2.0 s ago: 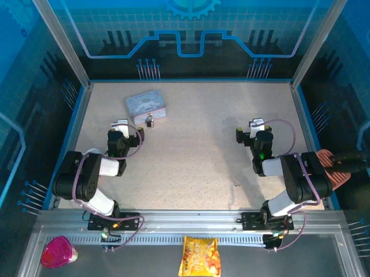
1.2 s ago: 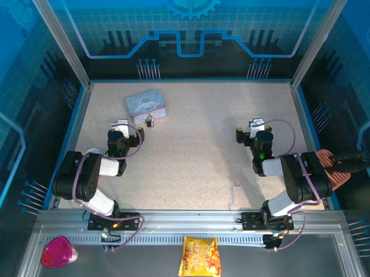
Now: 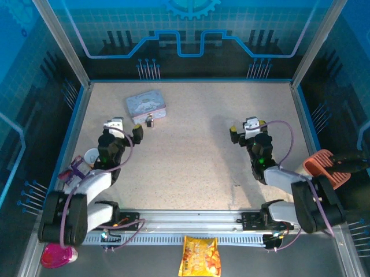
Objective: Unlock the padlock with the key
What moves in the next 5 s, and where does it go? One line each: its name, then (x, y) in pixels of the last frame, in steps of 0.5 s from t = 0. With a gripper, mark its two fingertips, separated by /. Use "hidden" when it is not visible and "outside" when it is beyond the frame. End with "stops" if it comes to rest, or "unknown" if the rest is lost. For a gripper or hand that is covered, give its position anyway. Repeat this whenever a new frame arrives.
small metal key on ring: (235, 183) (235, 183) (235, 183) hidden hidden hidden (235, 183) (233, 181) (225, 176) (208, 168) (200, 167)
robot's left gripper: (118, 124)/(138, 125) (109, 132)/(126, 121) (139, 149)/(155, 144) (160, 163)/(177, 163) (167, 168)/(184, 168) (170, 168)/(187, 167) (170, 167)/(187, 167) (170, 168)/(187, 168) (172, 165)/(188, 165) (189, 158)/(198, 158) (195, 160)/(201, 159)
robot's right gripper: (235, 126)/(256, 122) (252, 119)/(272, 123) (226, 147)/(247, 145) (219, 167)/(239, 164) (230, 183)/(243, 183) (235, 184)/(244, 186) (234, 184)/(240, 186) (235, 183)/(236, 183) (229, 175)/(229, 175) (210, 167)/(210, 167) (204, 165)/(204, 165)

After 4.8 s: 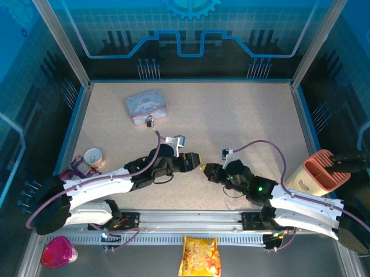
small metal key on ring: (200, 167) (200, 167) (199, 166) (199, 165) (199, 162) (199, 159) (198, 158) (198, 158) (201, 157) (209, 157) (211, 160)
robot's left gripper: (193, 158)/(201, 158) (196, 159)/(201, 159) (198, 159)/(201, 158) (199, 159)/(199, 159) (196, 155)/(196, 155) (199, 151)/(199, 151) (199, 151)/(199, 151) (198, 151)/(199, 151) (180, 145)/(189, 147) (144, 133)/(162, 131) (144, 126)/(160, 124)
robot's right gripper: (204, 166)/(204, 167) (203, 166)/(203, 166) (203, 166)/(203, 166) (203, 164)/(203, 164) (205, 158)/(210, 158) (200, 159)/(203, 158) (201, 158)/(202, 158) (201, 158)/(201, 158) (204, 156)/(204, 156) (212, 158)/(212, 158) (214, 162)/(215, 162)

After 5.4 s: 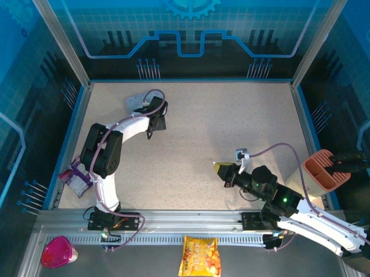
small metal key on ring: (213, 162) (215, 163) (216, 164) (217, 164) (219, 165) (222, 165) (223, 165) (219, 165) (216, 164) stops
blue and pink tin box: (146, 107) (146, 106) (146, 106) (146, 106) (146, 106) (166, 116) (178, 126) (180, 134) (182, 143) stops
robot's left gripper: (143, 126)/(158, 124) (142, 123)/(155, 121) (145, 122)/(155, 120) (147, 122)/(154, 121) (149, 121)/(154, 120) (168, 129)/(174, 129) (179, 151)/(184, 151) (178, 163)/(188, 162) (172, 168)/(184, 169) (176, 162)/(185, 162) (179, 160)/(185, 159)
robot's right gripper: (216, 164)/(217, 164) (218, 165)/(218, 165) (218, 166)/(219, 166) (219, 166)/(219, 166) (221, 167)/(221, 167) (226, 168)/(227, 168) (226, 169)/(226, 169) (223, 167)/(223, 167) (219, 167)/(219, 167) stops

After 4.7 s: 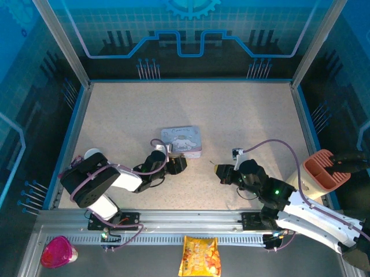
small metal key on ring: (213, 164) (213, 164) (213, 164) (210, 169) (206, 172) (200, 172) (197, 171) stops
small silver padlock: (182, 159) (182, 158) (182, 158) (183, 158) (185, 158) (187, 158) (188, 159) (190, 160) stops
robot's left gripper: (178, 161)/(186, 160) (181, 160)/(185, 159) (182, 159)/(184, 159) (183, 160)/(184, 160) (184, 161)/(185, 160) (187, 160)/(188, 159) (189, 161)/(190, 160) (189, 162)/(190, 161) (191, 160)/(191, 160) stops
robot's right gripper: (216, 167)/(216, 167) (216, 166)/(217, 166) (216, 166)/(217, 166) (215, 168)/(215, 168) (208, 175)/(208, 175) (202, 175)/(203, 175) (201, 173)/(201, 173) stops

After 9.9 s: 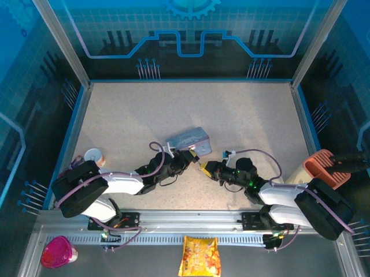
small metal key on ring: (200, 165) (201, 166) (201, 167) (199, 166) (199, 166) (200, 165) (199, 164) (201, 164) (195, 167) (193, 168) hidden
blue and pink tin box: (189, 144) (190, 145) (189, 145) (188, 145) (188, 145) (189, 146) (190, 147) (191, 148) (191, 146) (191, 140) (191, 137)
small silver padlock: (195, 156) (195, 157) (195, 158) (194, 157) (194, 157) (195, 158) (196, 159) (198, 163) (193, 156) (190, 155) (188, 154)
robot's left gripper: (195, 156)/(196, 155) (195, 157)/(196, 156) (195, 158)/(196, 157) (194, 158)/(195, 157) (194, 157)/(195, 157) (195, 158)/(196, 157) (196, 159)/(197, 158) (199, 163)/(200, 163) (192, 156)/(193, 156) (189, 155)/(190, 155) (183, 154)/(188, 151)
robot's right gripper: (202, 166)/(202, 166) (202, 166)/(202, 167) (203, 167)/(203, 167) (202, 166)/(202, 167) (200, 166)/(200, 166) (202, 166)/(202, 166) (201, 163)/(201, 163) (204, 160)/(204, 160) (209, 154)/(211, 156) (202, 165)/(208, 165) (191, 165)/(198, 163)

